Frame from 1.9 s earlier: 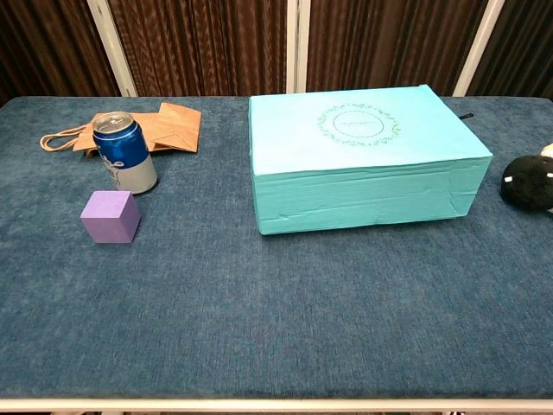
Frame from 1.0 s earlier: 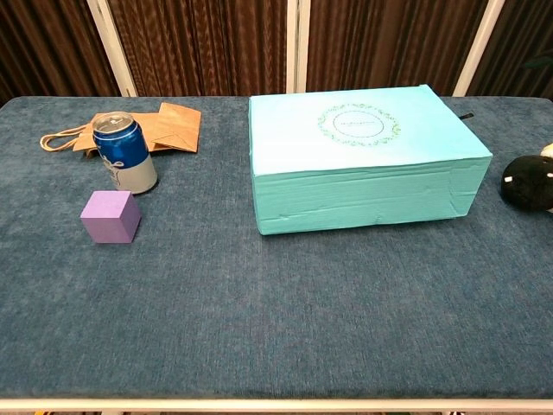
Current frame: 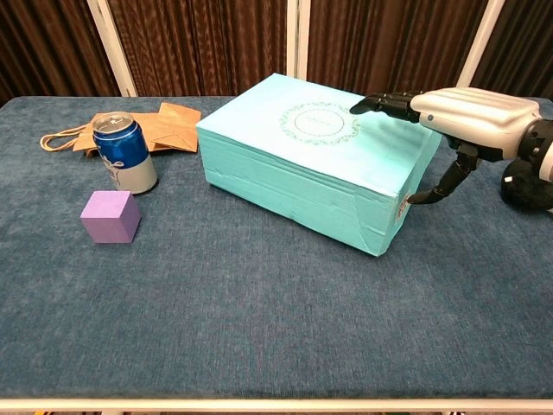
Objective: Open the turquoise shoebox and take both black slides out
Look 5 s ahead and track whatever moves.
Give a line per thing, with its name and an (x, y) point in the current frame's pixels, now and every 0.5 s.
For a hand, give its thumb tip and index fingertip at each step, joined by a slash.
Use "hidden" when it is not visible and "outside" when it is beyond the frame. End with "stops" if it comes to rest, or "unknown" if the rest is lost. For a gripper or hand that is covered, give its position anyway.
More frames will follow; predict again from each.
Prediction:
turquoise shoebox: (318, 157) (318, 157) (317, 157) (311, 153) (307, 138) (318, 128) (332, 127) (339, 127) (331, 138) (327, 142) (327, 142)
five-fingered robot hand: (408, 201)/(350, 111) (454, 179)/(395, 97) (434, 175)/(377, 108) (417, 159)/(372, 114) (418, 134)/(399, 83) (433, 91)/(435, 83) (440, 62)/(451, 95) (467, 92)/(474, 92) (506, 129)/(501, 77) (450, 126)/(422, 69) (363, 141)/(324, 97)

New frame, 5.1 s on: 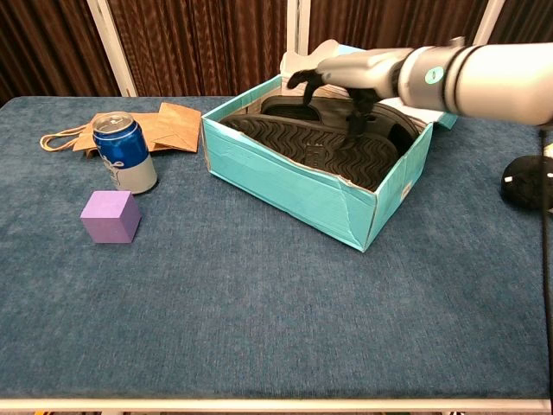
black slide sandal: (308, 155) (308, 155) (311, 131) (292, 92) (215, 124) (192, 219) (226, 213) stops
black slide sandal: (339, 131) (339, 131) (337, 133) (337, 133) (337, 133) (337, 133) (337, 133) (337, 133) (337, 133) (333, 135) (329, 124)
five-fingered robot hand: (345, 145)/(304, 104) (317, 164)/(269, 118) (296, 130)/(267, 96) (277, 80)/(257, 55) (210, 111)/(185, 73) (191, 195)/(159, 156) (263, 147)/(226, 68) (354, 134)/(326, 78) (358, 149)/(339, 100) (336, 156)/(313, 107) (323, 131)/(307, 93)

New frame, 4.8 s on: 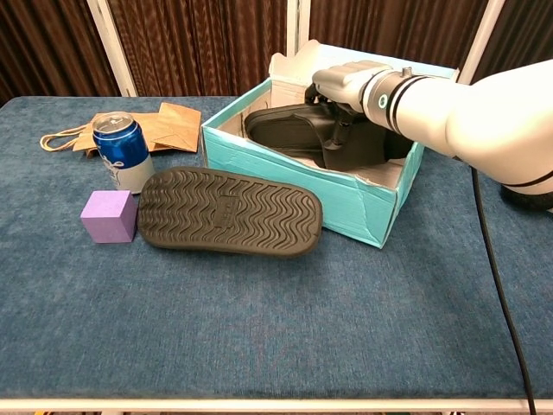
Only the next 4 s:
black slide sandal: (329, 135) (329, 107) (328, 93) (330, 75) (361, 46) (416, 120) (444, 196) (467, 233) (487, 244)
five-fingered robot hand: (324, 146)/(308, 106) (321, 109)/(307, 74) (320, 87)/(307, 58) (325, 59)/(315, 38) (369, 22)/(367, 0) (429, 98)/(410, 67) (466, 172)/(415, 134) (482, 199)/(410, 127) (526, 184)/(450, 109)

